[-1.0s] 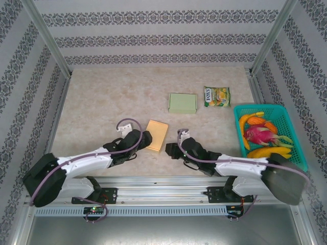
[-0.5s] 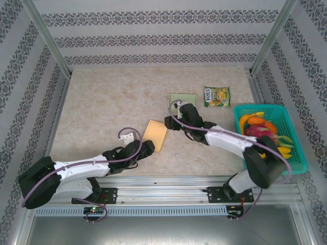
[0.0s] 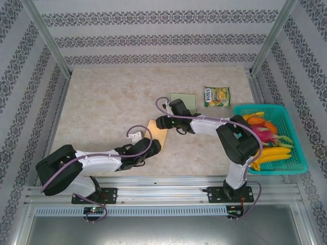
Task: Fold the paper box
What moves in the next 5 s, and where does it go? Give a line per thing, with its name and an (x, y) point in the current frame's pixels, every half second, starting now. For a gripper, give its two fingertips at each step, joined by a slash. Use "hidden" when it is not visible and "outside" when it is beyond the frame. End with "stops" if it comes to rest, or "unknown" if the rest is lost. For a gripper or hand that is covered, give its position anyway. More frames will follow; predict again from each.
orange paper box: (156, 135) (158, 136) (161, 137) (156, 128) (151, 115) (146, 104) stops
robot's left gripper: (145, 150)/(157, 145) (146, 145)/(157, 139) (145, 138)/(155, 133) (142, 126)/(152, 122) (134, 110)/(144, 105) (131, 102)/(141, 98) (131, 101)/(143, 96) (123, 99)/(138, 93) (106, 103)/(123, 98) (94, 122)/(113, 121) (93, 119)/(111, 118)
robot's right gripper: (158, 122)/(166, 121) (167, 126)/(174, 125) (168, 132)/(174, 132) (165, 128)/(171, 127) (156, 108)/(162, 108) (153, 100)/(158, 100) (152, 101)/(159, 101) (160, 101)/(168, 101) (174, 108)/(191, 107) (207, 114)/(227, 113) (210, 117)/(229, 117)

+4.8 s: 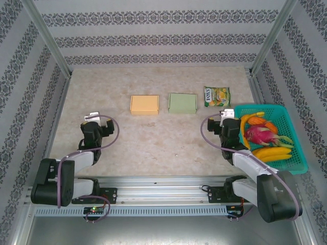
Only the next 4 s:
robot's left gripper: (90, 122)/(108, 120) (98, 119)/(115, 119) (98, 113)/(115, 114) stops
robot's right gripper: (213, 118)/(232, 119) (205, 119)/(222, 115) (202, 119)/(218, 114) (202, 118)/(217, 112) (204, 116)/(220, 112) (206, 116)/(223, 113) (210, 110)/(227, 109) stops

